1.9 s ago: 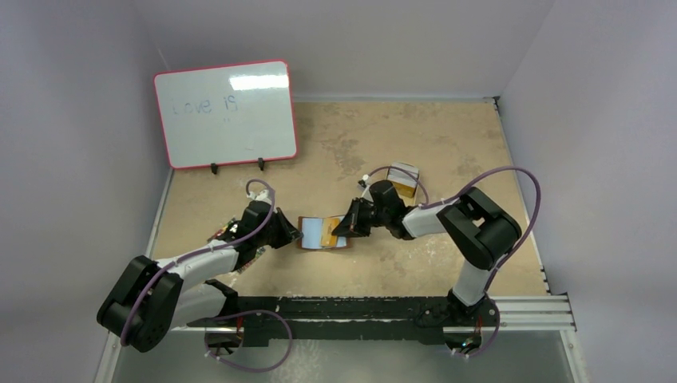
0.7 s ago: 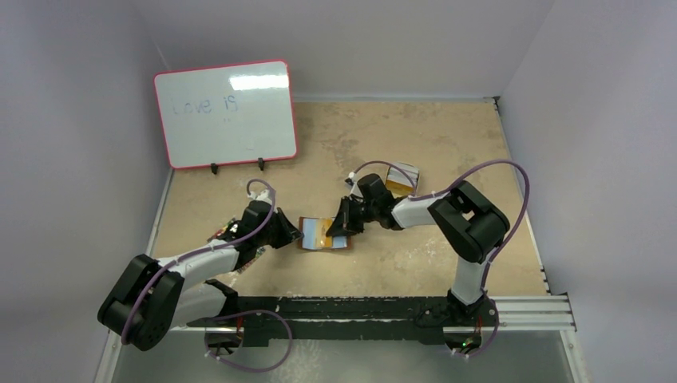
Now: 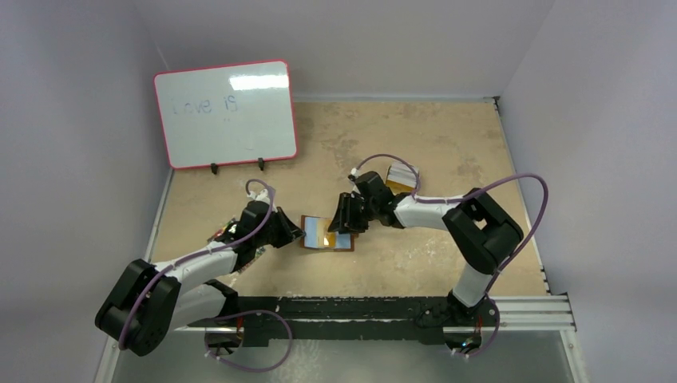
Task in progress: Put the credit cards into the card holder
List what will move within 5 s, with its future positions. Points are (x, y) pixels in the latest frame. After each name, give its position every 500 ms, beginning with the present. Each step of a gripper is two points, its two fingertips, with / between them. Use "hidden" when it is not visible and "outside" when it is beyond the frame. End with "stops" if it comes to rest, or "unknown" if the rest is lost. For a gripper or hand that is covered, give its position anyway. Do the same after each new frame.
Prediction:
robot's right gripper: (330, 230)/(338, 231) (321, 231)/(330, 233) (319, 232)/(325, 233) (322, 228)/(331, 228) (349, 185)/(359, 180) (387, 180)/(397, 172) (396, 188)/(404, 178) (400, 185)/(407, 177) (402, 182)/(408, 176) stops

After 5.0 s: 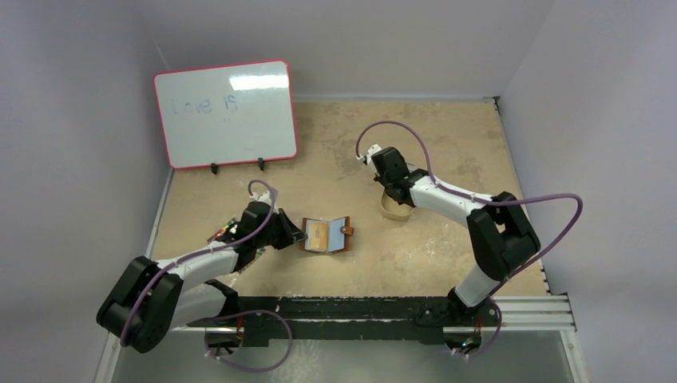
orange credit card: hidden hidden hidden hidden hidden (328, 217) (325, 216) (315, 227) (318, 232) (319, 235) (326, 220)
robot's left gripper: (305, 235)/(306, 235) (305, 235)/(306, 235) (302, 235)/(306, 234) (297, 223)/(303, 220) (307, 212)/(315, 209) (314, 206)/(320, 203) (318, 209)/(318, 209) (307, 218)/(307, 218) (311, 225)/(311, 224) (313, 228)/(314, 228) (320, 213)/(320, 212)
robot's right gripper: (405, 182)/(407, 179) (401, 179)/(401, 179) (374, 175)/(374, 175) (346, 197)/(346, 197) (334, 210)/(334, 210) (331, 217)/(331, 217) (329, 218)/(330, 218) (325, 216)/(333, 215) (339, 228)/(345, 227) stops

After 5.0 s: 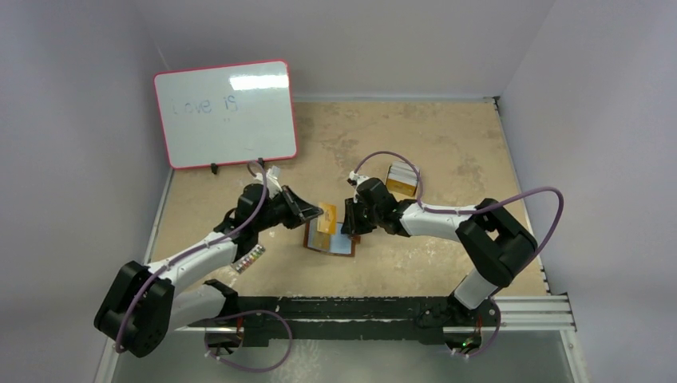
orange credit card: (327, 219) (328, 233) (324, 238) (322, 236) (322, 236) (322, 236) (322, 236) (323, 236) (325, 236) stops
robot's left gripper: (321, 211)/(322, 210) (323, 227)/(323, 226) (318, 230)/(318, 230) (318, 227)/(319, 227) (318, 228)/(318, 228) (317, 228)/(318, 228) (319, 226)/(319, 226) stops

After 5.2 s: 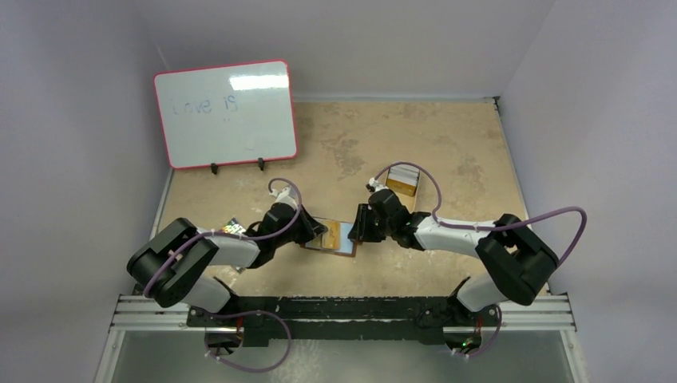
orange credit card: (330, 235) (331, 235) (336, 237) (342, 239) (342, 239) (343, 239) (345, 241) stops
robot's left gripper: (325, 228)/(326, 228) (320, 227)/(325, 225) (327, 227)/(333, 225) (334, 232)/(340, 230) (328, 224)/(336, 222) (301, 223)/(310, 220) (307, 230)/(317, 226) (324, 233)/(329, 230) (326, 231)/(330, 230) (324, 231)/(325, 230) (321, 231)/(324, 230)
robot's right gripper: (349, 236)/(355, 236) (349, 237)/(354, 237) (349, 236)/(354, 237) (349, 236)/(354, 236) (349, 236)/(356, 236) (345, 227)/(354, 227) (335, 230)/(342, 230) (340, 236)/(344, 236) stops

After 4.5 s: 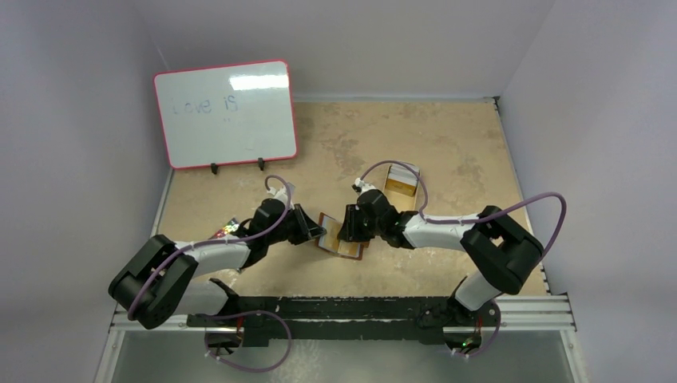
orange credit card: (350, 242) (350, 242) (350, 242) (350, 242) (350, 242) (350, 242) (348, 242) (342, 241) (334, 239) stops
robot's left gripper: (324, 231)/(325, 230) (322, 231)/(324, 230) (321, 230)/(323, 230) (321, 230)/(323, 229) (322, 229)/(323, 229) (323, 228)/(324, 228) (324, 227)/(325, 227) (312, 223)/(313, 223) stops
robot's right gripper: (339, 236)/(345, 236) (339, 236)/(345, 236) (339, 236)/(345, 235) (339, 236)/(345, 236) (339, 236)/(345, 235) (338, 236)/(345, 235) (338, 236)/(345, 235) (329, 233)/(340, 231) (326, 227)/(337, 226) stops

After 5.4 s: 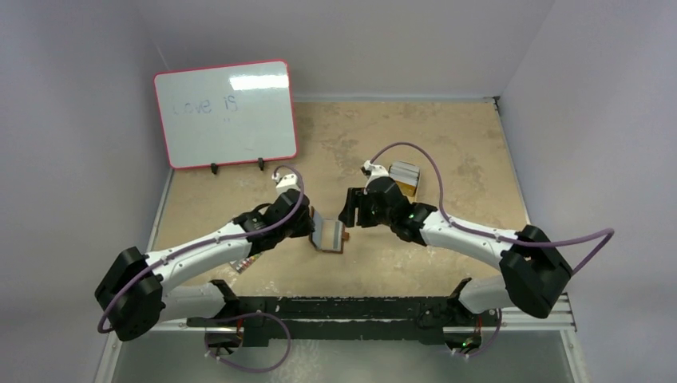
brown card holder: (328, 233) (332, 237) (336, 241) (336, 243) (336, 243) (336, 243) (336, 243) (336, 243) (336, 243) (336, 243) (340, 236)
orange credit card: (331, 236) (337, 240) (341, 245) (342, 246) (342, 246) (342, 246) (342, 246) (342, 246) (342, 246) (342, 246) (346, 239)
robot's right gripper: (341, 216)/(357, 214) (370, 181)/(387, 173) (391, 184)/(404, 171) (396, 184)/(407, 171) (400, 181)/(410, 170) (402, 180)/(410, 171) (403, 180)/(410, 171) (405, 179)/(410, 172) (406, 176)/(409, 174) (405, 178)/(405, 178) (403, 176)/(403, 176)

